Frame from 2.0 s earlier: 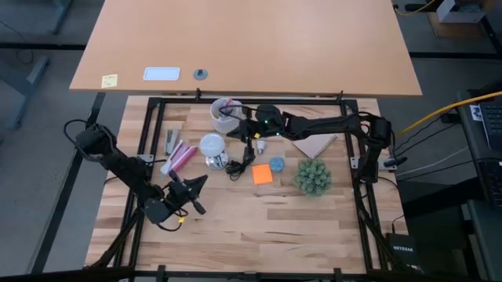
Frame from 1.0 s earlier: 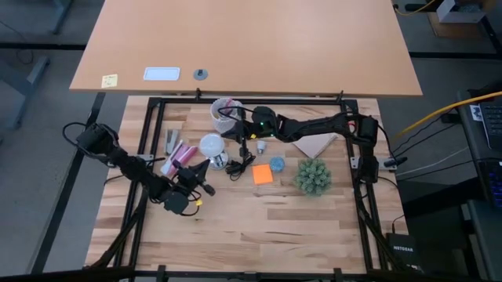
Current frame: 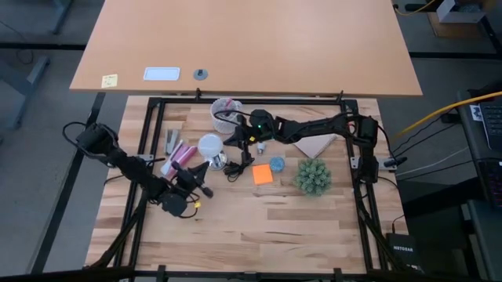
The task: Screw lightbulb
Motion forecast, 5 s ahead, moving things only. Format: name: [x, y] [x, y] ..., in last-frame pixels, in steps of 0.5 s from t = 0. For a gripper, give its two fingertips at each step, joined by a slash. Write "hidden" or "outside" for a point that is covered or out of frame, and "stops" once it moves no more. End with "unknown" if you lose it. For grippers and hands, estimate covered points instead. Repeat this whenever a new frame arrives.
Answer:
robot's left gripper: [209, 162]/[209, 162] [193, 151]/[193, 151] [181, 149]/[181, 149] [202, 163]/[202, 163] [203, 156]/[203, 156] [205, 178]/[205, 178] [209, 160]/[209, 160] [209, 162]/[209, 162] [205, 164]/[205, 164] [201, 153]/[201, 153] [207, 155]/[207, 155]
robot's right gripper: [224, 143]/[224, 142] [224, 141]/[224, 140] [221, 141]/[221, 140] [221, 139]/[221, 138] [221, 136]/[221, 135] [221, 135]/[221, 134] [221, 138]/[221, 137] [222, 133]/[221, 133] [224, 136]/[224, 136] [227, 134]/[227, 134] [227, 131]/[227, 131]

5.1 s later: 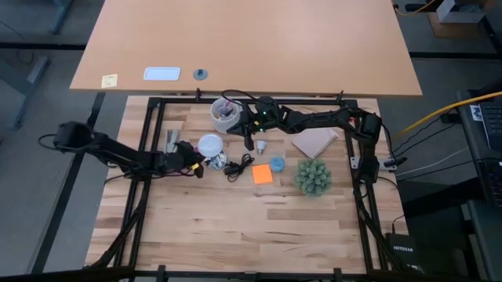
robot's left gripper: [208, 154]/[208, 154] [216, 156]/[216, 156] [214, 157]/[214, 157] [211, 165]/[211, 165] [210, 161]/[210, 161] [209, 158]/[209, 158] [208, 154]/[208, 154] [205, 150]/[205, 150] [202, 145]/[202, 145] [198, 146]/[198, 146] [205, 160]/[205, 160]
robot's right gripper: [227, 132]/[227, 131] [227, 132]/[227, 131] [230, 128]/[230, 127] [230, 129]/[230, 128] [227, 137]/[227, 136] [228, 138]/[228, 137] [229, 142]/[229, 141] [229, 152]/[229, 151] [227, 158]/[227, 157] [230, 138]/[230, 137] [225, 136]/[225, 135]

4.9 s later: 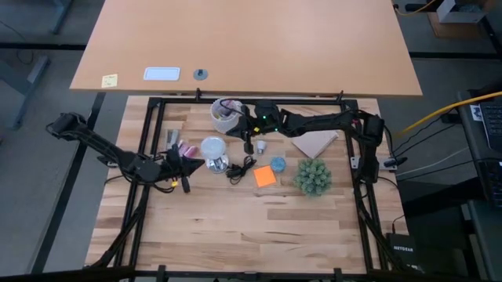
robot's left gripper: [204, 161]/[204, 161] [203, 155]/[203, 155] [200, 149]/[200, 149] [196, 144]/[196, 144] [199, 155]/[199, 155] [202, 165]/[202, 165] [204, 165]/[204, 165] [205, 159]/[205, 159] [205, 155]/[205, 155] [202, 148]/[202, 148] [197, 139]/[197, 139]
robot's right gripper: [226, 134]/[226, 134] [225, 140]/[225, 139] [222, 153]/[222, 152] [220, 153]/[220, 152] [232, 142]/[232, 141] [231, 146]/[231, 145] [227, 133]/[227, 133] [226, 139]/[226, 138] [225, 142]/[225, 141] [223, 155]/[223, 155] [222, 151]/[222, 150]

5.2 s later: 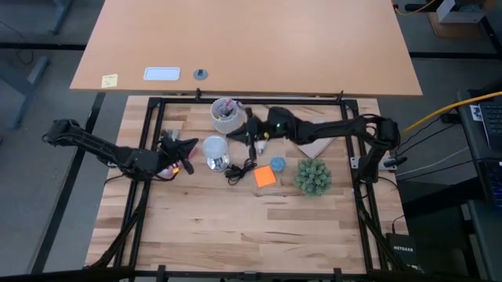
robot's left gripper: [197, 139]/[197, 139] [207, 159]/[207, 159] [206, 154]/[206, 154] [202, 147]/[202, 147] [201, 141]/[201, 141] [206, 157]/[206, 157] [210, 159]/[210, 159] [208, 154]/[208, 154] [204, 151]/[204, 151] [203, 149]/[203, 149] [199, 152]/[199, 152]
robot's right gripper: [225, 138]/[225, 137] [227, 131]/[227, 130] [224, 142]/[224, 141] [220, 155]/[220, 154] [216, 146]/[216, 145] [227, 124]/[227, 123] [224, 134]/[224, 133] [223, 139]/[223, 138] [222, 150]/[222, 150] [220, 158]/[220, 158] [227, 150]/[227, 149]

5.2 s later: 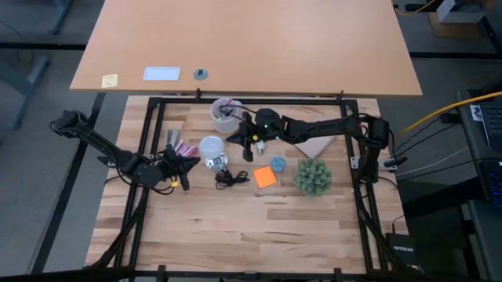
bundled black power cord: [231, 179] [231, 179] [231, 179] [230, 180] [229, 181] [229, 182] [229, 182] [229, 182] [223, 185] [218, 188] [218, 188]
robot's left gripper: [200, 158]/[200, 158] [202, 160]/[202, 160] [200, 155]/[200, 155] [199, 148]/[199, 148] [196, 137]/[196, 137] [201, 150]/[201, 150] [205, 161]/[205, 161] [203, 157]/[203, 157] [198, 150]/[198, 150] stops
robot's right gripper: [226, 141]/[226, 140] [223, 134]/[223, 133] [221, 142]/[221, 141] [220, 150]/[220, 149] [216, 159]/[216, 158] [222, 132]/[222, 131] [222, 136]/[222, 135] [221, 144]/[221, 143] [220, 153]/[219, 152] [217, 160]/[217, 159] [221, 135]/[221, 134]

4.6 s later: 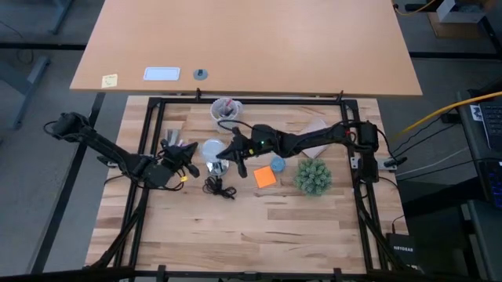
bundled black power cord: [218, 188] [218, 188] [218, 188] [218, 188] [217, 188] [214, 188] [210, 189] [207, 190] [207, 190] [207, 190] [191, 179]
robot's left gripper: [197, 143]/[197, 143] [200, 154]/[200, 154] [205, 164]/[205, 164] [206, 160]/[206, 160] [203, 157]/[203, 157] [199, 153]/[199, 153] [198, 150]/[198, 150] [194, 146]/[194, 146] [201, 162]/[201, 162] [201, 160]/[201, 160] [198, 155]/[198, 155]
robot's right gripper: [216, 157]/[216, 156] [223, 130]/[223, 129] [222, 137]/[222, 136] [221, 145]/[221, 145] [222, 150]/[222, 150] [222, 160]/[222, 159] [221, 162]/[221, 161] [221, 146]/[221, 146] [223, 139]/[223, 138] [222, 150]/[222, 149] [221, 160]/[221, 160]

